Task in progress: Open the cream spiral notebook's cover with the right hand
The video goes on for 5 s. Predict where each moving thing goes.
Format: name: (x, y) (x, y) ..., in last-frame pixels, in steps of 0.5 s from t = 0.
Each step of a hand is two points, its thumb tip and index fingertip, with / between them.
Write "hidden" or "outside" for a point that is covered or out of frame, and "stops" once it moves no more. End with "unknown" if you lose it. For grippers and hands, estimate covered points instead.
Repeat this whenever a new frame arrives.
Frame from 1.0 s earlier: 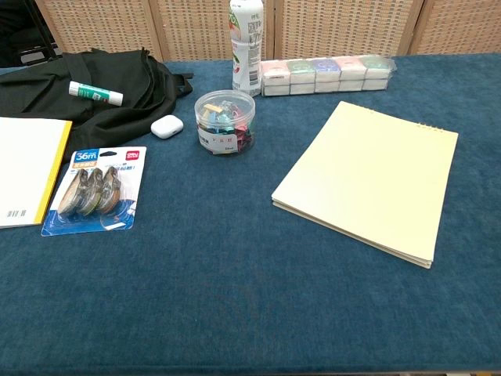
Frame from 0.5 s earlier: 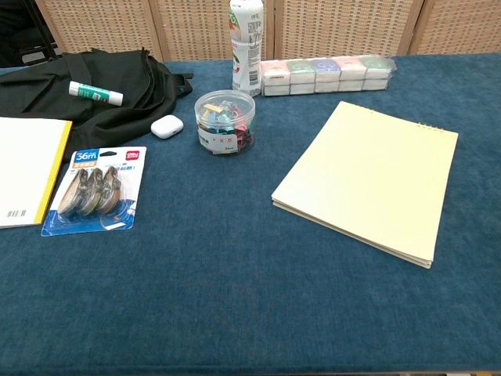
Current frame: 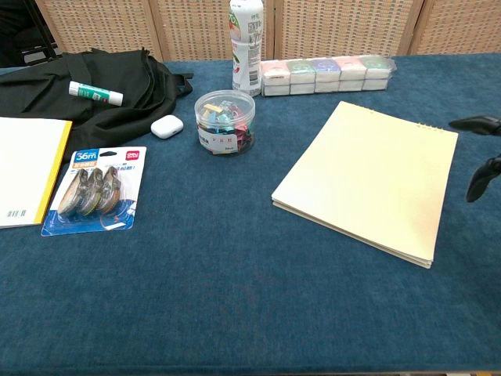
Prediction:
cream spiral notebook: (373, 178) (373, 178) (373, 178) (373, 178) (372, 176) (371, 174) (370, 172) (370, 172) (371, 176) (373, 194) (374, 222)
right robot hand: (499, 241)/(470, 200) (458, 256)/(428, 226) (434, 264)/(407, 237) (426, 265)/(399, 239) (418, 260)/(394, 235) (414, 245)/(392, 222) (412, 230)/(395, 210) (407, 225)/(403, 217) (405, 230)/(403, 223) (404, 253)/(400, 245) (402, 290)/(396, 281)

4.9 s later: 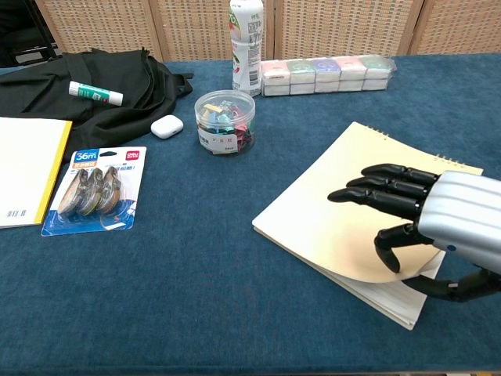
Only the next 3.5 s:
cream spiral notebook: (374, 215) (371, 251) (369, 276) (365, 273) (365, 237) (376, 204) (385, 199) (388, 213)
right robot hand: (402, 280)/(397, 272) (402, 327)/(394, 316) (412, 374)/(407, 367) (397, 297)/(391, 287) (404, 137)/(399, 118) (448, 57)/(451, 37) outside outside

